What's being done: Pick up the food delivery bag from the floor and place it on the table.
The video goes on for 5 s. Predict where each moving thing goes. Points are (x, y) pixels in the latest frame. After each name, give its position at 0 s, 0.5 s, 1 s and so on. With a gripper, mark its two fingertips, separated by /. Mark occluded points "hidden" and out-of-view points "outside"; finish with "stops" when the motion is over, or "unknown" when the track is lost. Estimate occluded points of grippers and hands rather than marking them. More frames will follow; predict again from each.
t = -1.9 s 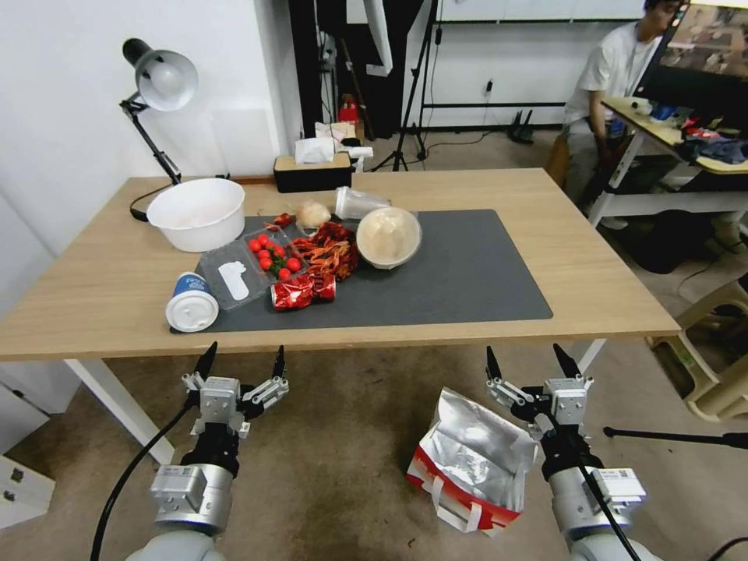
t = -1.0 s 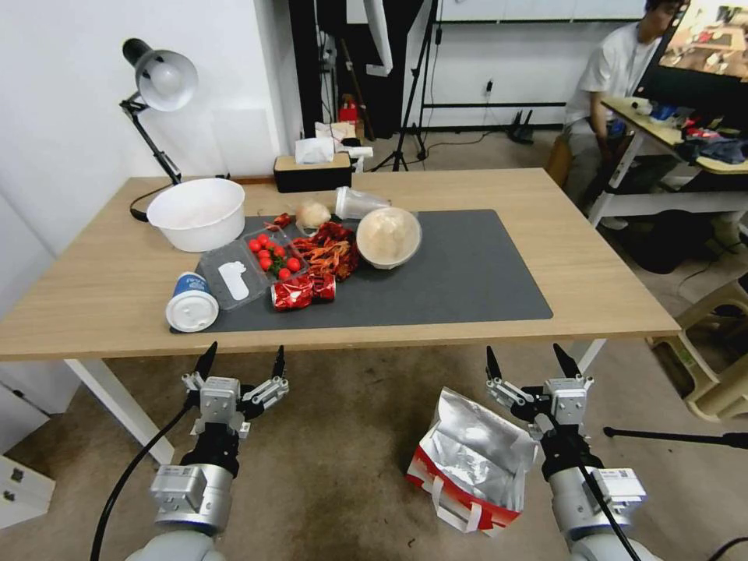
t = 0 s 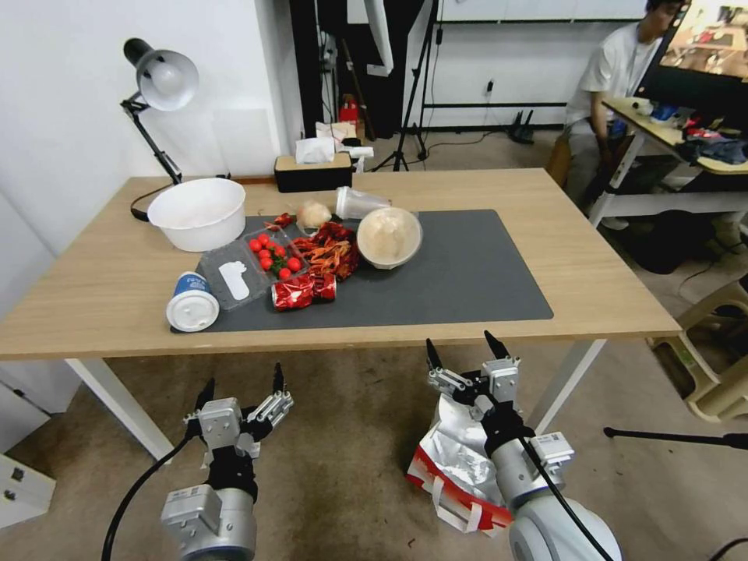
red and white delivery bag: (472, 463) (472, 463) (473, 461) (474, 459) (476, 456) (478, 454) (480, 452) (481, 449) (483, 446) (485, 443) (487, 440)
robot's right gripper: (485, 333)/(429, 341) (495, 335)/(438, 341) (502, 344)/(444, 349) (502, 346)/(444, 350) (501, 348)/(443, 353) (501, 349)/(444, 354) stops

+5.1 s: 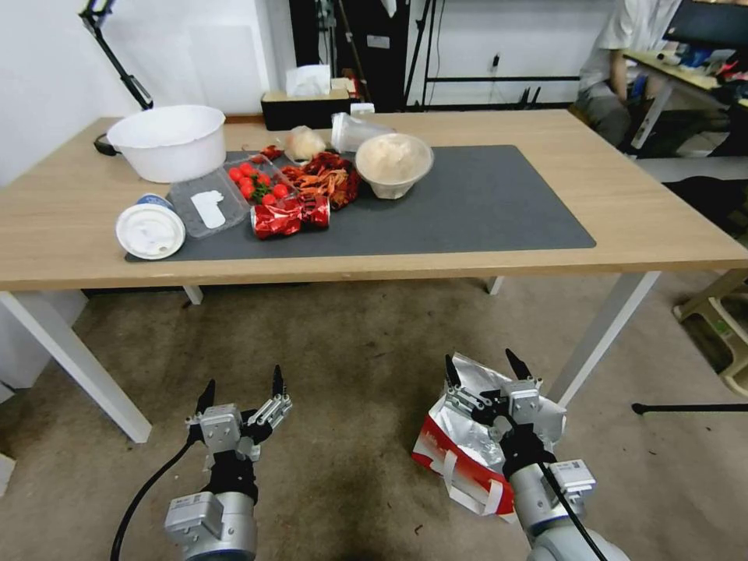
red and white delivery bag: (487, 439) (490, 437) (491, 434) (494, 431) (497, 426) (500, 423) (503, 419) (506, 416) (509, 412) stops
robot's right gripper: (506, 351)/(448, 357) (508, 352)/(450, 358) (510, 350)/(451, 356) (510, 349)/(452, 355) (509, 348)/(450, 354) (508, 349)/(449, 356) (508, 349)/(449, 356) (508, 350)/(449, 357) (508, 349)/(449, 356) (508, 351)/(449, 358) (515, 303)/(468, 327)

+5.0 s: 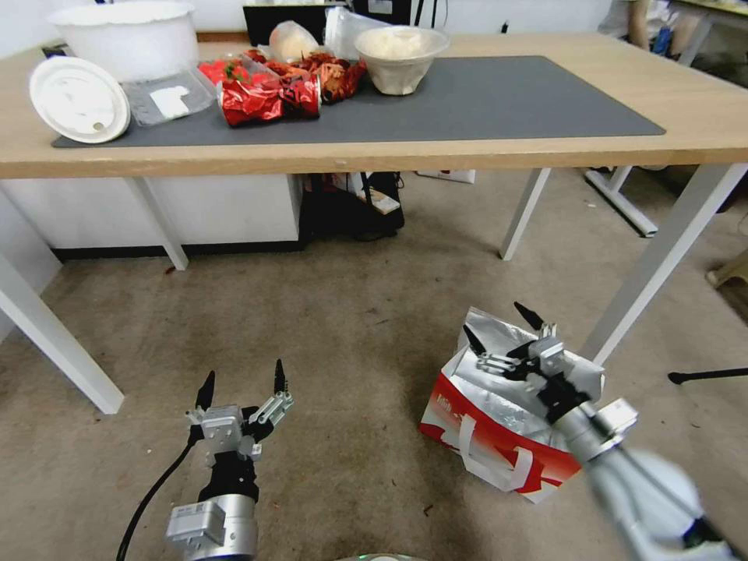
red and white delivery bag: (512, 409) (512, 409) (512, 409) (512, 409) (512, 409) (496, 424) (479, 439) (463, 453) (447, 460) (439, 467) (439, 470)
robot's left gripper: (217, 371)/(281, 360) (217, 373)/(281, 362) (213, 376)/(275, 363) (211, 377)/(272, 363) (211, 377)/(272, 362) (208, 374)/(269, 358) (201, 369)/(264, 352) (197, 368)/(260, 350) stops
robot's right gripper: (515, 303)/(468, 327) (528, 277)/(502, 313) (497, 298)/(482, 334) (486, 321)/(478, 343) (481, 329)/(480, 332) (478, 313)/(478, 313) (462, 317)/(462, 318) (452, 334)/(452, 334) (446, 340)/(446, 340) (437, 350)/(437, 350) (435, 354)/(435, 354)

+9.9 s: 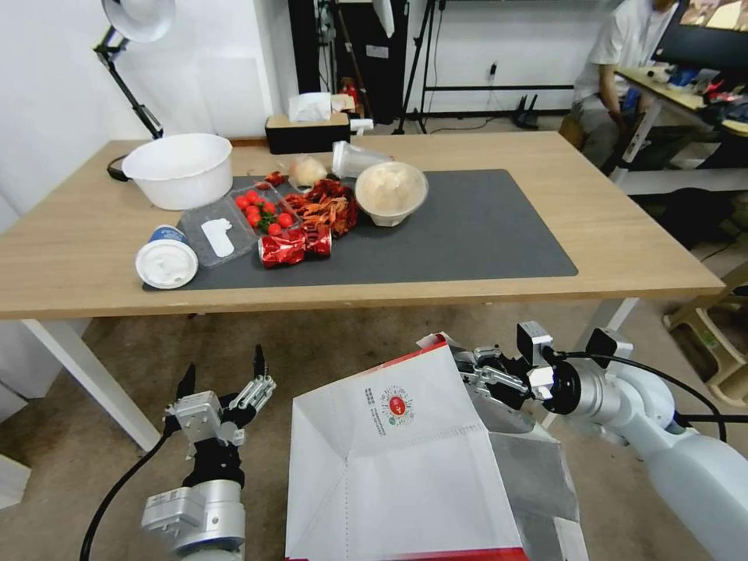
red and white delivery bag: (429, 479) (429, 478) (429, 476) (428, 476) (428, 476) (428, 476) (479, 375) (542, 249) (556, 187) (545, 180) (535, 180)
robot's right gripper: (429, 363)/(429, 364) (428, 364)/(428, 365) (428, 360)/(428, 360) (428, 360)/(428, 360) (428, 361)/(428, 361) (428, 361)/(428, 361) (461, 319)/(461, 319) (632, 99)/(632, 99) (649, 80)/(649, 80) (620, 110)/(620, 110) (603, 123)/(603, 123)

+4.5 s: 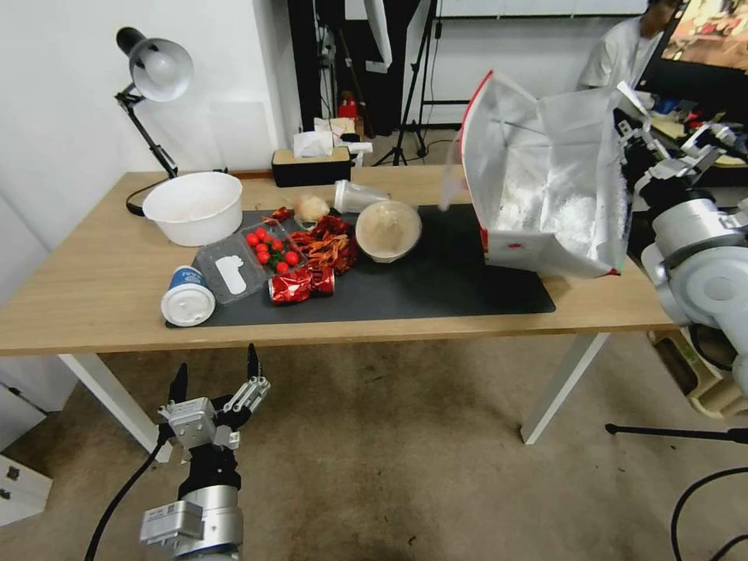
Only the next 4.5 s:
red and white delivery bag: (545, 180) (534, 180) (524, 181) (515, 182) (508, 185) stops
robot's left gripper: (188, 364)/(253, 345) (192, 363)/(255, 345) (193, 365)/(256, 347) (193, 366)/(256, 348) (191, 362)/(255, 345) (193, 353)/(258, 338) (202, 356)/(267, 346) (203, 366)/(267, 359) (202, 368)/(264, 359) unknown
robot's right gripper: (617, 113)/(617, 113) (603, 123)/(603, 123) (621, 118)/(615, 113) (638, 118)/(606, 99) (635, 137)/(596, 117) (632, 174)/(577, 171) (567, 288)/(512, 292) (529, 325)/(478, 329) (530, 331)/(479, 332) unknown

